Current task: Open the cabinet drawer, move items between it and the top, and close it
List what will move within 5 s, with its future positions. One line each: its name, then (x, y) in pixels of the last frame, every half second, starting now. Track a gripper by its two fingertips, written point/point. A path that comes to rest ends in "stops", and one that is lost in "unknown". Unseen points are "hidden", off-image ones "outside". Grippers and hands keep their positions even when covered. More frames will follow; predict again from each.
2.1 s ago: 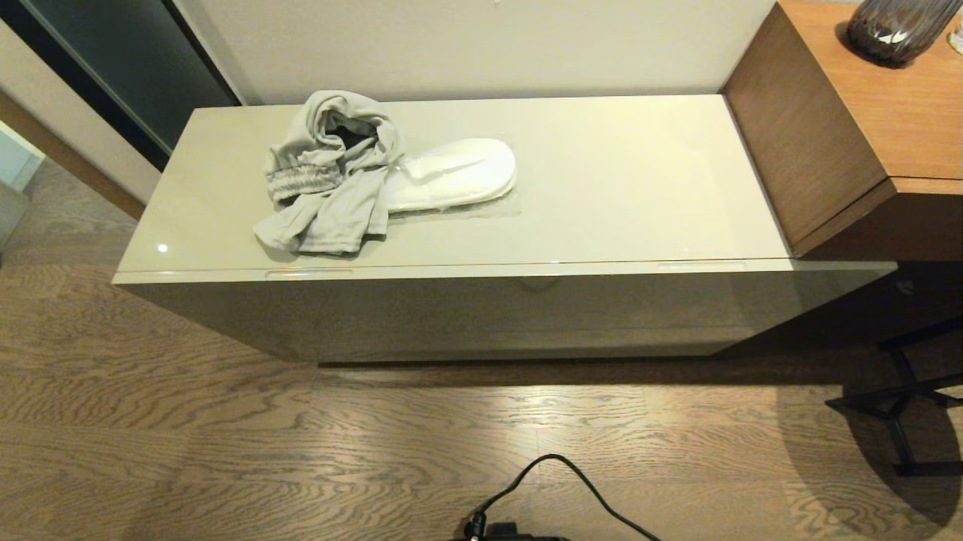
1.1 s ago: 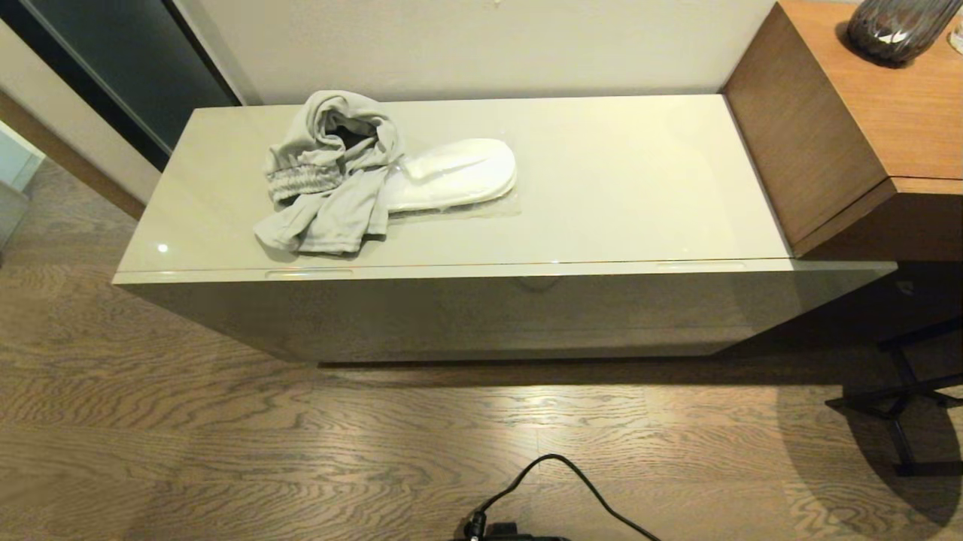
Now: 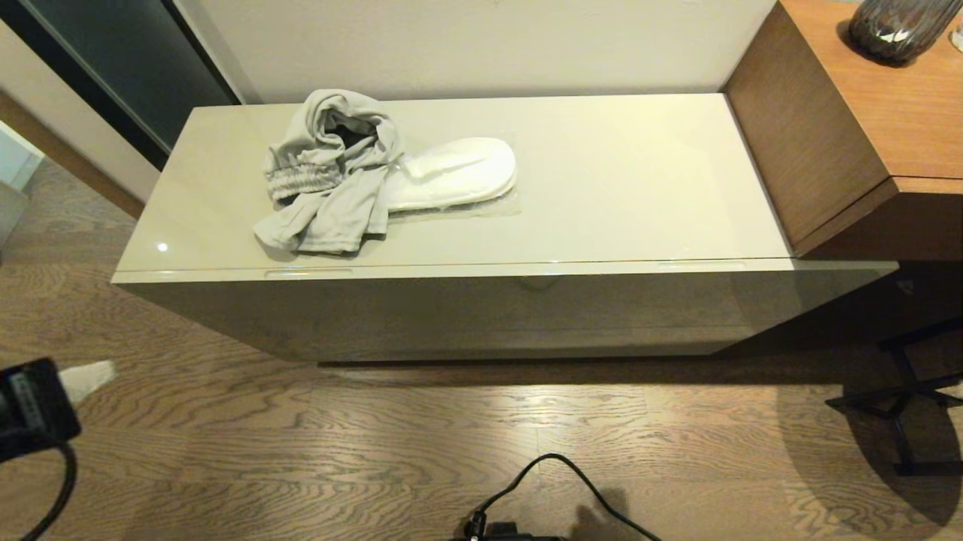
robot's left gripper: (101, 368)/(105, 367) (240, 293)/(243, 292) (260, 280)/(262, 279) (262, 281)/(264, 280) (268, 286)/(271, 285) (273, 274)/(275, 273) (276, 267)/(278, 266) (294, 264)/(296, 263) (306, 278)/(308, 277) (307, 292)/(310, 291) (313, 308)/(315, 307)
robot's right gripper: (956, 385)/(957, 386) (759, 329)/(760, 330) (704, 266)/(706, 267) (701, 254)/(703, 255) (698, 271)/(700, 272) (697, 270)/(699, 271) (696, 273)/(697, 274) (692, 279)/(694, 280) (689, 280)/(691, 281) (689, 291)/(690, 291) (695, 306)/(697, 307)

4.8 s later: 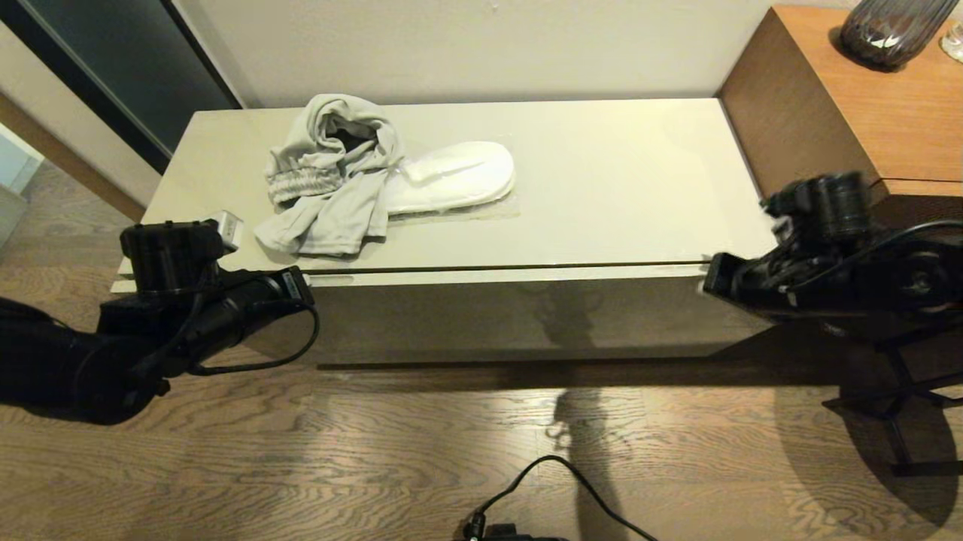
cream cabinet drawer: (506, 305) (506, 308) (506, 310) (506, 310) (506, 310) (506, 310) (506, 317) (507, 327) (509, 340) (510, 352) (510, 356)
black garment: hidden hidden hidden hidden hidden hidden (636, 277) (645, 296) (653, 321) (656, 339) (657, 342)
robot's left gripper: (311, 302)/(313, 301) (315, 316)/(318, 315) (314, 316)/(317, 316) (315, 319)/(318, 318) (316, 319)/(318, 319) (316, 323)/(319, 323) (311, 341)/(314, 340) (294, 370)/(297, 369) (266, 389)/(270, 388) (184, 405)/(188, 404) (84, 467)/(88, 466)
robot's right gripper: (693, 303)/(694, 304) (700, 309)/(702, 310) (713, 268)/(715, 269) (719, 238)/(721, 238) (712, 265)/(714, 266) (707, 288)/(708, 289) (710, 310)/(711, 311) (734, 345)/(735, 346) (792, 373)/(794, 375) (856, 365)/(859, 366) (938, 390)/(941, 391)

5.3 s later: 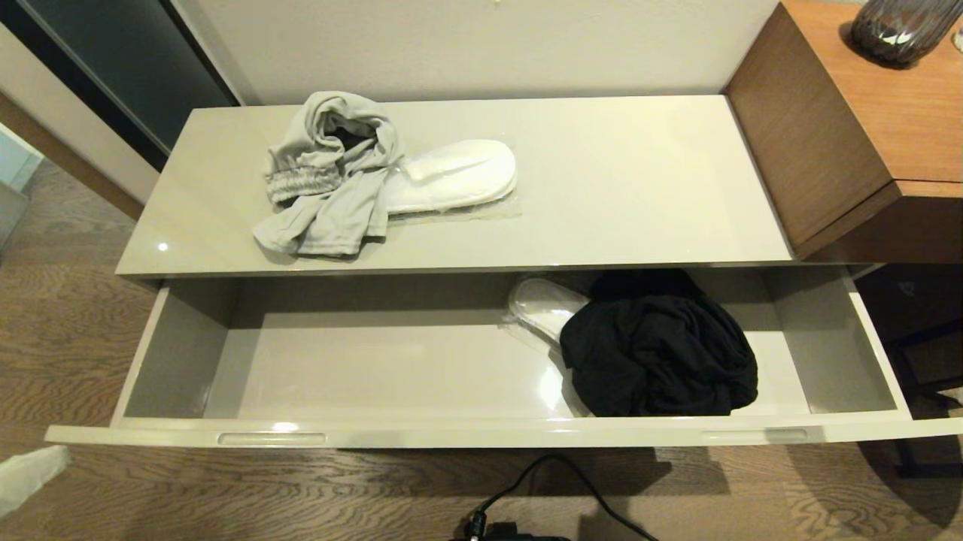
robot's left gripper: (59, 462)/(64, 462) (4, 498)/(10, 498) outside outside outside outside outside outside outside outside outside
robot's right gripper: (955, 387)/(957, 388) outside outside outside outside outside outside outside outside outside outside

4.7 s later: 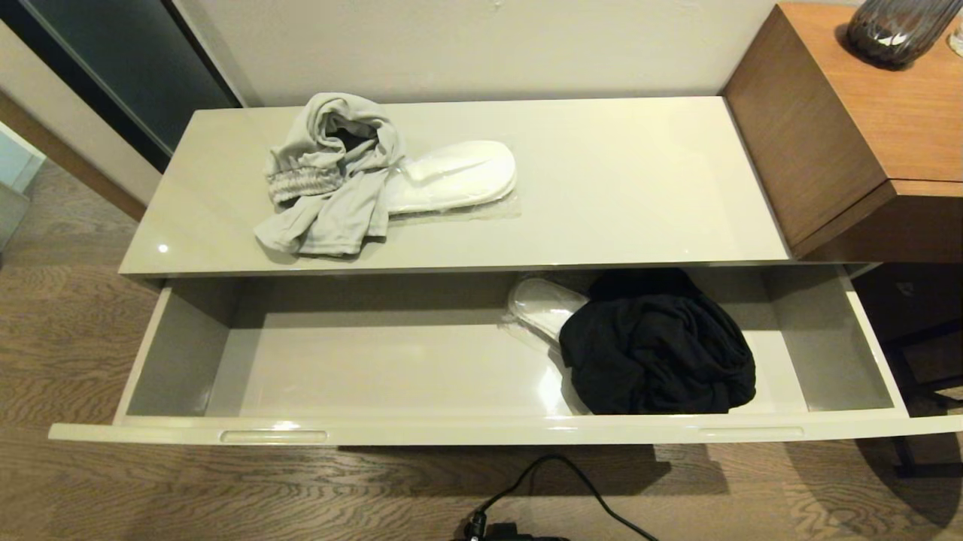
robot's left gripper: outside outside (61, 402)/(65, 402) (188, 294)/(191, 293) (276, 222)/(279, 222) (281, 217)/(306, 211) (262, 198)/(306, 183) (297, 215)/(347, 204) (324, 233)/(374, 226) (332, 230)/(361, 226) (342, 217)/(346, 216)

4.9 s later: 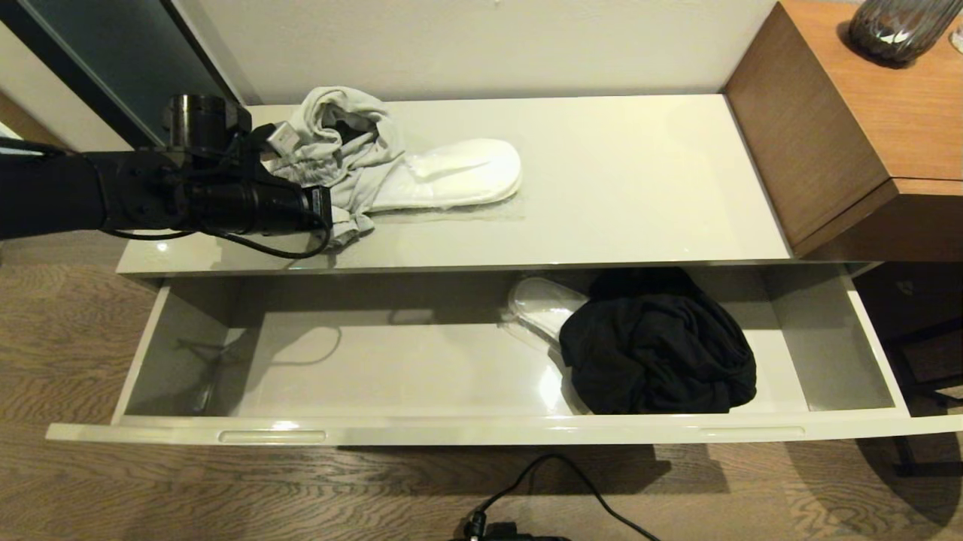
light grey garment: (334, 165) (316, 134) (253, 140) (187, 149) (141, 216) (144, 291) (191, 322) (245, 360) (288, 382) (313, 380) (338, 378)
wrapped white slippers: (435, 176) (431, 160) (434, 177) (438, 196) (439, 204) stops
robot's left gripper: (342, 218)/(347, 218) (325, 177)/(330, 176) (228, 117)/(234, 115) (107, 82)/(112, 78) outside outside (97, 296)/(104, 295) (204, 365)/(211, 365) (283, 373)/(288, 373) (320, 403)/(324, 405) (327, 392)/(331, 394)

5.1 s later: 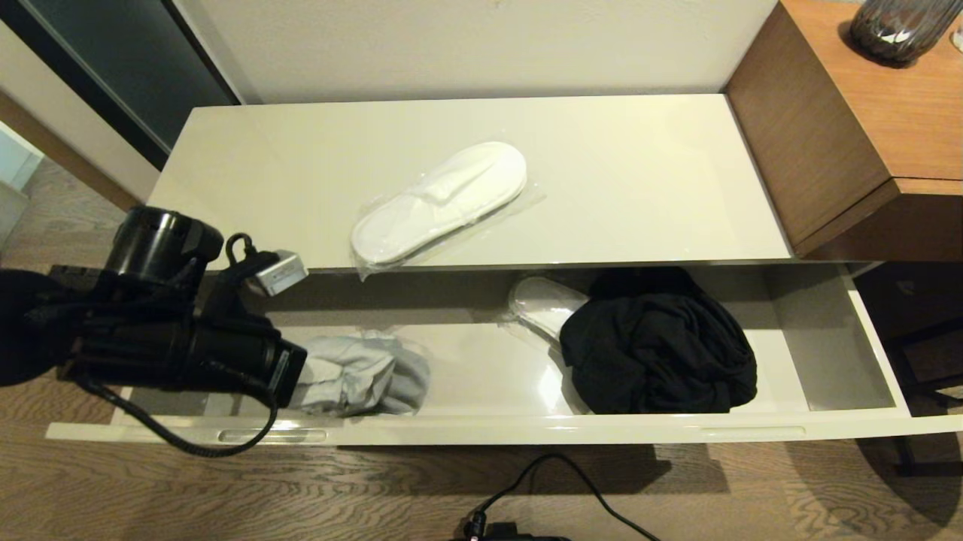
light grey garment: (345, 377) (365, 373) (375, 374) (381, 374) (386, 373) (396, 367) (405, 367) stops
wrapped white slippers: (439, 204) (439, 204) (439, 204) (439, 204) (439, 204) (439, 204) (439, 204) (439, 204) (439, 204) (451, 195) (462, 186)
robot's left gripper: (333, 373)/(337, 376) (364, 352)/(368, 355) (384, 370)/(388, 374) (403, 367)/(407, 371) (421, 358)/(425, 361) (413, 353)/(439, 375) (390, 317)/(436, 345) (337, 262)/(401, 294) (334, 258)/(401, 293) (397, 240)/(447, 281) (410, 228)/(458, 270)

